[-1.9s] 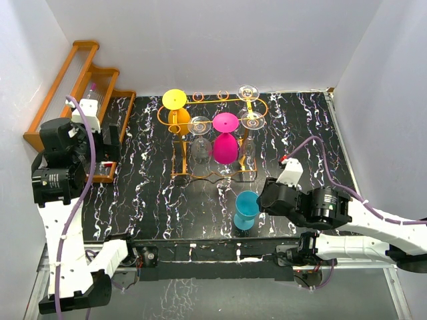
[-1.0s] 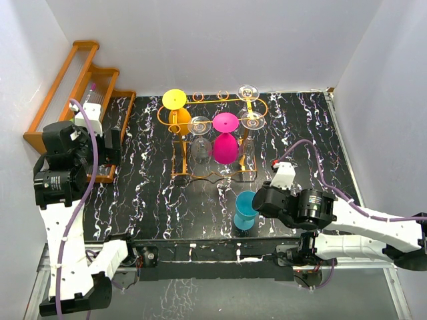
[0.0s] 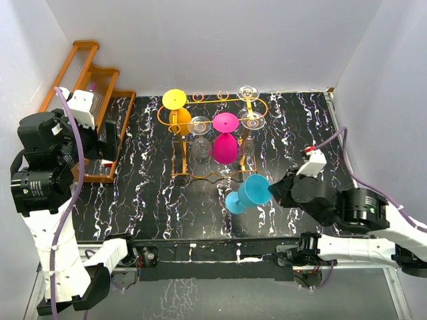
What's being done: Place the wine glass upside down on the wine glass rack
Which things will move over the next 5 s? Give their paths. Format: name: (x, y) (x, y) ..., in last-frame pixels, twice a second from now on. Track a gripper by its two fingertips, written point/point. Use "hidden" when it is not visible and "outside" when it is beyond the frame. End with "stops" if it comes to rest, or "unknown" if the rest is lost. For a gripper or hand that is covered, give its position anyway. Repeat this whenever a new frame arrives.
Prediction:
blue wine glass: (249, 194) (244, 209) (243, 210) (240, 205) (241, 182) (236, 148) (213, 113) (201, 89) (191, 69) (187, 64) (184, 63)
robot's left gripper: (88, 132)/(120, 139) (91, 132)/(123, 139) (92, 135)/(123, 141) (91, 136)/(122, 142) (85, 118)/(119, 123) (97, 99)/(123, 104) (128, 87)/(136, 80) (132, 64)/(128, 51) (136, 61)/(131, 47) (163, 66)/(160, 52) (173, 58)/(170, 45)
robot's right gripper: (268, 187)/(270, 188) (256, 200)/(258, 199) (254, 202)/(258, 202) (253, 203)/(255, 202) (271, 169)/(272, 169) (268, 146)/(269, 145) (232, 101)/(234, 100) (233, 101)/(236, 100) (204, 88)/(206, 87) (199, 82)/(201, 81) (198, 83)/(200, 82)

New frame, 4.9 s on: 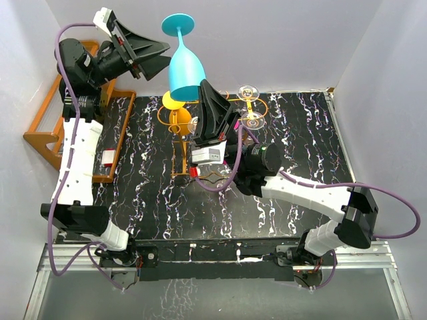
blue wine glass: (185, 62) (178, 67) (177, 79) (181, 78) (190, 72) (184, 74) (182, 74) (177, 77) (170, 85) (153, 116) (156, 136)
robot's left gripper: (172, 58)/(169, 45) (178, 55)/(176, 49) (179, 52)/(178, 47) (180, 59)/(178, 49) (177, 64)/(176, 53) (184, 66)/(183, 56) (184, 60)/(183, 57) (185, 61)/(184, 58) (180, 55)/(180, 54) (161, 96)/(162, 99) (168, 123)/(169, 125)
robot's right gripper: (199, 82)/(200, 82) (191, 86)/(193, 86) (189, 91)/(191, 91) (194, 90)/(195, 89) (202, 86)/(204, 85) (193, 90)/(195, 89) (188, 94)/(189, 93) (183, 101)/(185, 100) (183, 112)/(185, 110) (182, 147)/(198, 117) (197, 155)/(207, 127)

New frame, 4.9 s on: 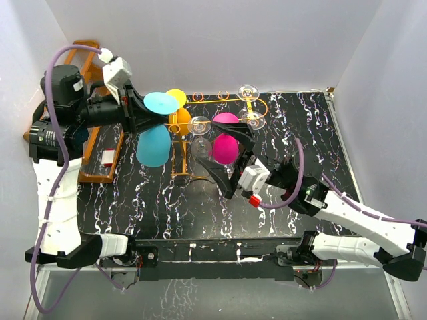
blue wine glass: (156, 132) (158, 163) (167, 163) (173, 151) (172, 150) (174, 149) (177, 147) stops
robot's left gripper: (168, 116)/(169, 118) (167, 159)/(167, 161) (173, 147)/(174, 148) (180, 136)/(181, 137) (179, 137)/(180, 138) (180, 135)/(181, 136) (178, 136)/(181, 138) (174, 137)/(180, 142) (167, 144)/(176, 149) (148, 147)/(162, 156) (106, 134)/(131, 142)
robot's right gripper: (196, 157)/(210, 124) (192, 149)/(193, 144) (214, 152)/(217, 146) (228, 153)/(235, 141) (228, 154)/(235, 141) (227, 155)/(235, 142) (226, 161)/(237, 141) (224, 164)/(235, 144) (225, 168)/(244, 136) (238, 143)/(264, 126) (291, 139)/(318, 144)

